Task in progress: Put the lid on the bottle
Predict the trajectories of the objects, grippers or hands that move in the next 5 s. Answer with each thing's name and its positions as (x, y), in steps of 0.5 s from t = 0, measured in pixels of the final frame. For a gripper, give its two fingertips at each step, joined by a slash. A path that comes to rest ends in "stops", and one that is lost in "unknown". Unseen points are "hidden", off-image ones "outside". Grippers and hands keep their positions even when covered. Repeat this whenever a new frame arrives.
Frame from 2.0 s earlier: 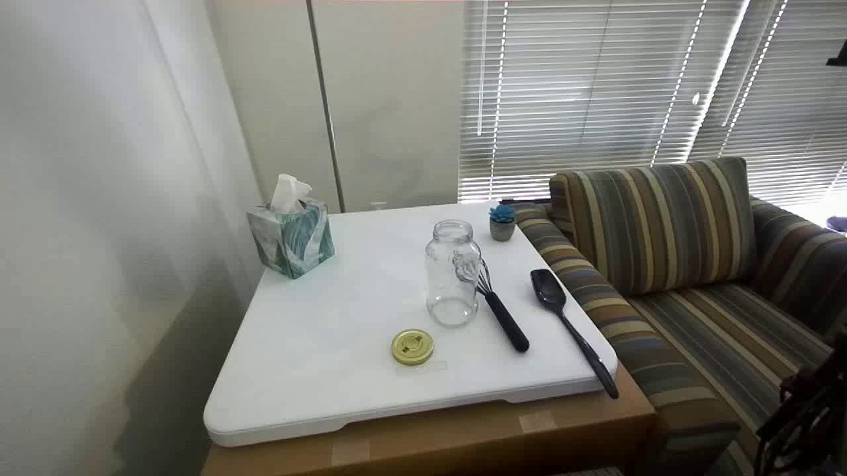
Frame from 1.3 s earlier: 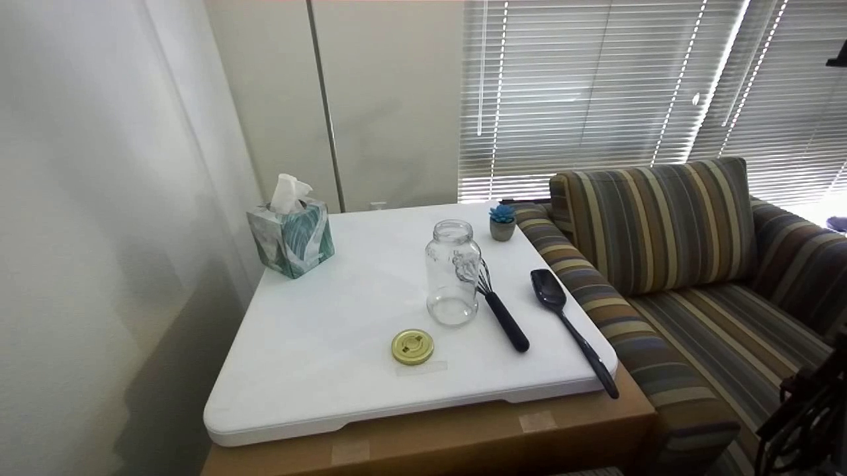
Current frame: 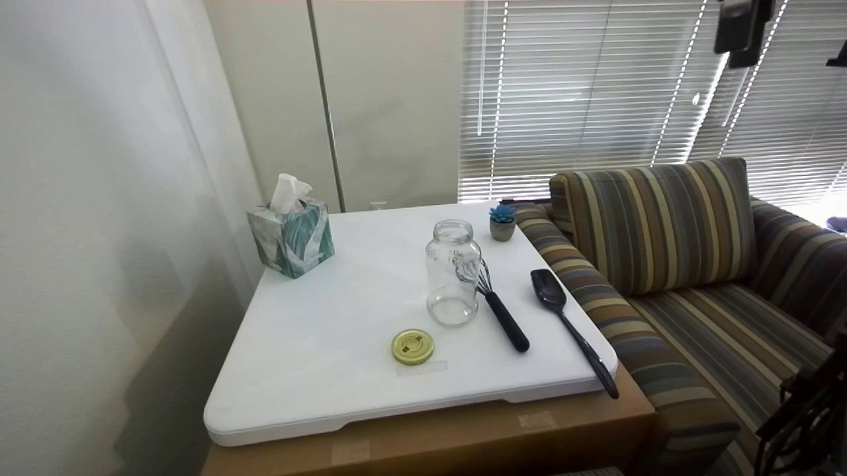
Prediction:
gripper: (736, 64)/(727, 50) (657, 64)/(632, 57) (648, 48)/(620, 40) (547, 69)/(522, 68) (463, 95)/(453, 103) (435, 128)/(430, 150) (440, 143)/(431, 170) (423, 235)/(430, 274) (429, 307)/(439, 358) (415, 285)/(419, 328) (400, 259)/(400, 293)

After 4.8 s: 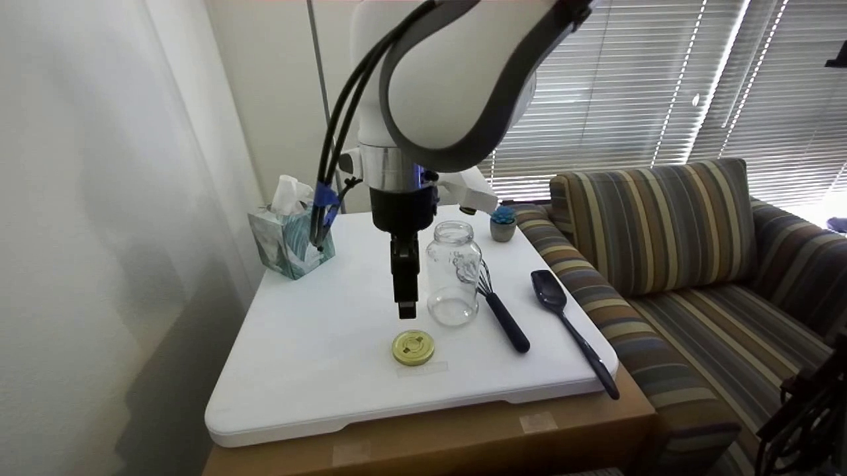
gripper: (405, 275)/(407, 312) (387, 249)/(386, 279) (377, 271)/(379, 302) (382, 290)/(384, 324) (380, 298)/(384, 334) (388, 316)/(397, 358) (402, 328)/(415, 369) (404, 322)/(419, 362) (397, 310)/(416, 349) (391, 302)/(417, 331) (380, 304)/(403, 332)

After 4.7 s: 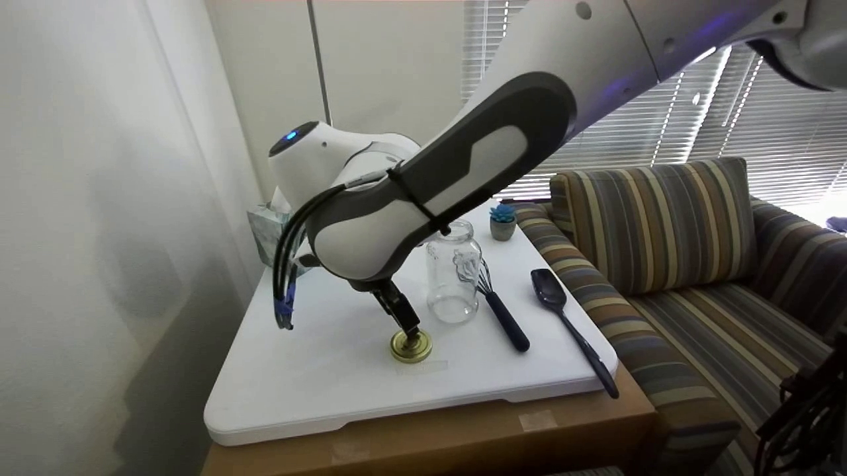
gold jar lid: (410, 346) (405, 345) (400, 343) (398, 342) (398, 342) (398, 342) (398, 342) (399, 339) (402, 332) (402, 323) (380, 292)
gripper: (387, 306)/(412, 333) (377, 301)/(398, 329) (369, 296)/(387, 328) (382, 299)/(398, 332) (382, 326)/(398, 361) (388, 329)/(401, 367) (388, 330)/(400, 369) (391, 330)/(399, 360) (395, 329)/(403, 359) (395, 313)/(402, 341) (371, 281)/(380, 307)

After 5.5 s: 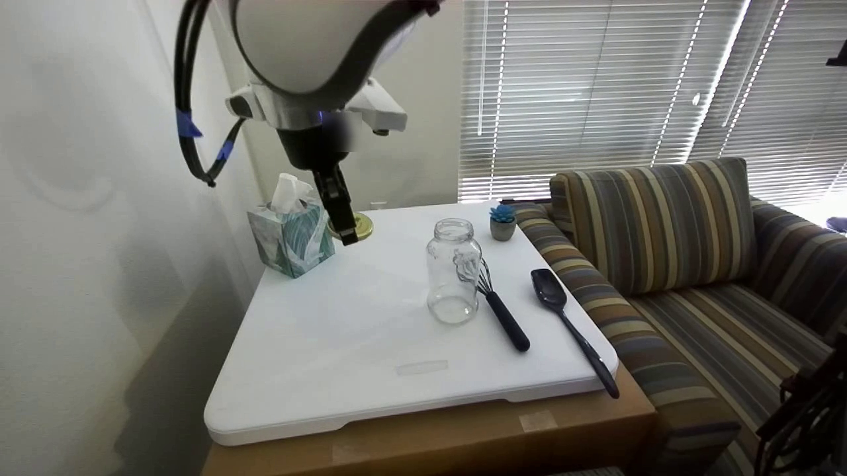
gold jar lid: (351, 226) (385, 170) (417, 164) (448, 182) (460, 197) (450, 205) (460, 204) (463, 210) (462, 211) (467, 216) (482, 231)
gripper: (340, 216)/(350, 241) (368, 151)/(376, 175) (412, 150)/(417, 173) (442, 170)/(443, 195) (453, 191)/(452, 216) (445, 191)/(439, 215) (455, 191)/(448, 214) (458, 197)/(451, 220) (458, 197)/(450, 220) (458, 197)/(450, 220) (475, 217)/(469, 242)

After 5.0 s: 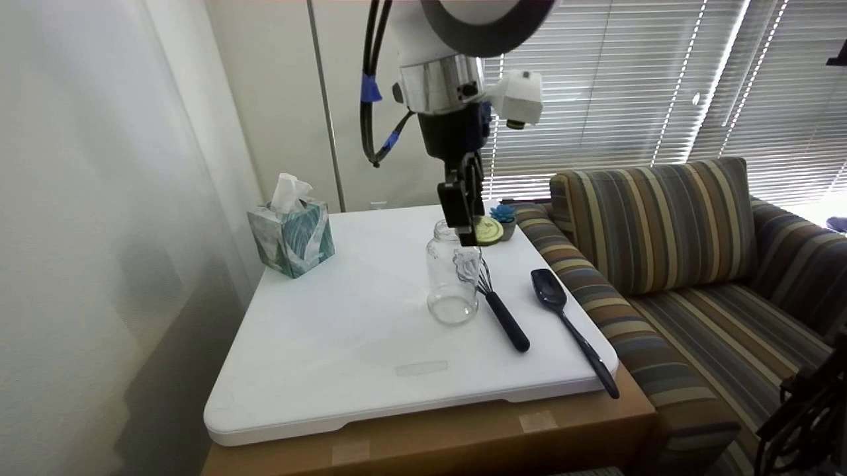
gold jar lid: (482, 231) (525, 256) (491, 216) (483, 217) (491, 225) (492, 226) (492, 227) (492, 227) (492, 227) (487, 215) (472, 204)
gripper: (475, 217)/(469, 242) (553, 273)/(555, 312) (482, 197)/(471, 224) (471, 197)/(459, 224) (521, 219)/(510, 253) (493, 203)/(479, 232) (487, 207)/(472, 236) (487, 207)/(472, 236) (487, 207)/(472, 236) (485, 205)/(470, 233) (467, 183)/(450, 208)

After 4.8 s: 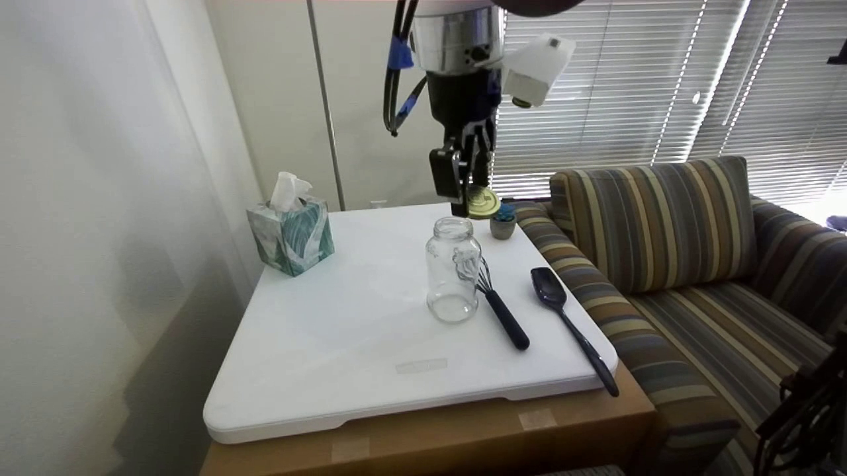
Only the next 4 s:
gold jar lid: (478, 202) (464, 207) (461, 209) (458, 212) (456, 218) (457, 223) stops
gripper: (476, 188)/(460, 214) (463, 192)/(446, 214) (464, 193)/(447, 211) (462, 199)/(442, 216) (459, 211)/(440, 228) (460, 213)/(441, 231) (459, 218)/(440, 236) (463, 215)/(438, 238) (466, 190)/(438, 212)

